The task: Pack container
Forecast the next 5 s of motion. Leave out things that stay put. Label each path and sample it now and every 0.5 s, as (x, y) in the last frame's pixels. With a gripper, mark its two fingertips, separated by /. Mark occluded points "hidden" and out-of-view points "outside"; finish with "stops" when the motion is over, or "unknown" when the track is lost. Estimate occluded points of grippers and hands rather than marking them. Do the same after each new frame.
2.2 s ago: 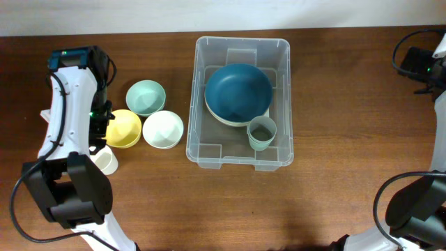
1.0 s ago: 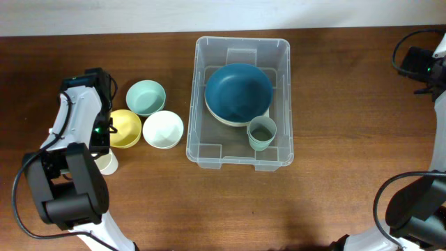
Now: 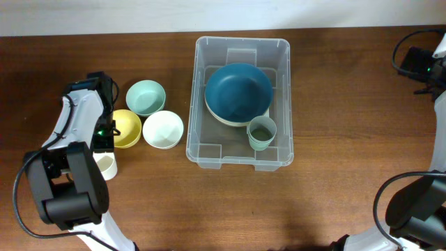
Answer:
cream cup: (105, 166) hidden (128, 46) (245, 86) (261, 125) (261, 127) (262, 129) stops
robot's left gripper: (99, 151)/(99, 150) (74, 128)/(74, 127) (129, 37)/(129, 37) (244, 85)/(244, 85) (267, 119)/(267, 119) (266, 120)/(266, 121) (264, 119)/(272, 131) (224, 79)/(239, 92) (98, 77)/(125, 75) (74, 124)/(96, 113) (99, 135)/(118, 126)

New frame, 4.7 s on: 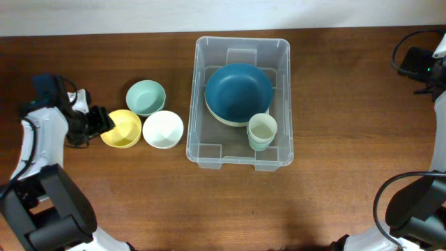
yellow bowl: (121, 129) (120, 129) (120, 130) (138, 90) (207, 106) (220, 126) (217, 139) stops
mint green bowl: (146, 98) (146, 98) (146, 98) (146, 98) (146, 98) (146, 98) (146, 98) (146, 98) (148, 98) (162, 95) (201, 79)
white bowl: (163, 130) (163, 130) (163, 130) (163, 130) (163, 130) (163, 130) (163, 130) (163, 130) (164, 133) (167, 146) (167, 146)
robot's left gripper: (94, 133)/(113, 123) (100, 134)/(114, 126) (109, 139)/(109, 139) (103, 96)/(103, 96) (201, 99)/(201, 99) (208, 120)/(208, 120) (180, 90)/(206, 97) (114, 83)/(141, 80) (129, 105)/(147, 99) (136, 97)/(136, 97) (180, 79)/(180, 79)

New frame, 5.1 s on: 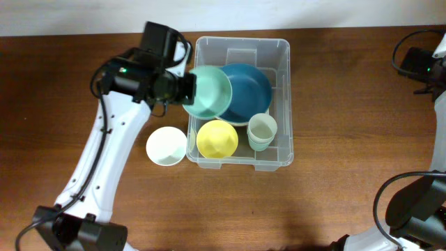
cream cup: (262, 130) (262, 130) (262, 130) (262, 130) (262, 130) (262, 130) (262, 130) (262, 130) (262, 130) (262, 130) (252, 133)
mint green bowl: (207, 92) (212, 118) (217, 139) (217, 139) (217, 139) (217, 139) (217, 139) (217, 139) (217, 139) (217, 139) hidden
white bowl: (167, 146) (167, 146) (167, 146) (167, 146) (167, 146) (163, 142) (185, 115) (215, 111) (223, 127) (220, 137) (208, 139)
robot's left gripper: (187, 92)/(187, 92) (197, 118)/(197, 118) (184, 111)/(214, 117) (136, 112)/(166, 108) (137, 147)/(162, 140) (152, 151)/(152, 151) (143, 97)/(143, 97) (201, 107)/(201, 107) (201, 125)/(202, 125) (200, 133)/(200, 133) (187, 132)/(212, 137)

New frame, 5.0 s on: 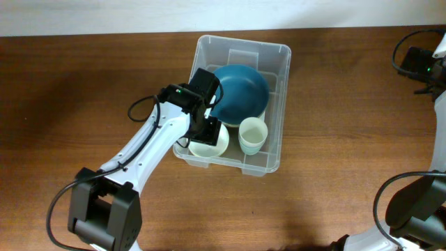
robot's left gripper: (187, 132)/(212, 137) (176, 73)/(204, 76) (151, 96)/(151, 96) (178, 104)/(178, 104) (183, 103)/(183, 103) (145, 105)/(145, 105) (120, 156)/(120, 156) (104, 165)/(129, 152) (101, 165)/(136, 147) (95, 180)/(130, 163) (110, 167)/(140, 154)

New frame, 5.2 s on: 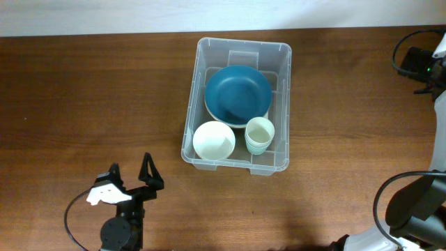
robot's left gripper: (115, 163)/(146, 154) (129, 159)/(164, 159) (112, 161)/(149, 157) stops
robot's right gripper: (409, 60)/outside (409, 60)/outside (409, 60)/outside (409, 60)/outside (409, 60)/outside (409, 60)/outside (438, 47)/outside (397, 158)/outside (341, 127)/(387, 128) (330, 142)/(373, 141) (319, 147)/(358, 143)

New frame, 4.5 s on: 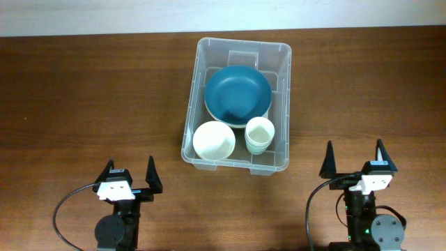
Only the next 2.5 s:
robot's right gripper: (330, 142)/(373, 141) (319, 147)/(358, 143) (314, 150)/(353, 145) (313, 154)/(351, 150) stops

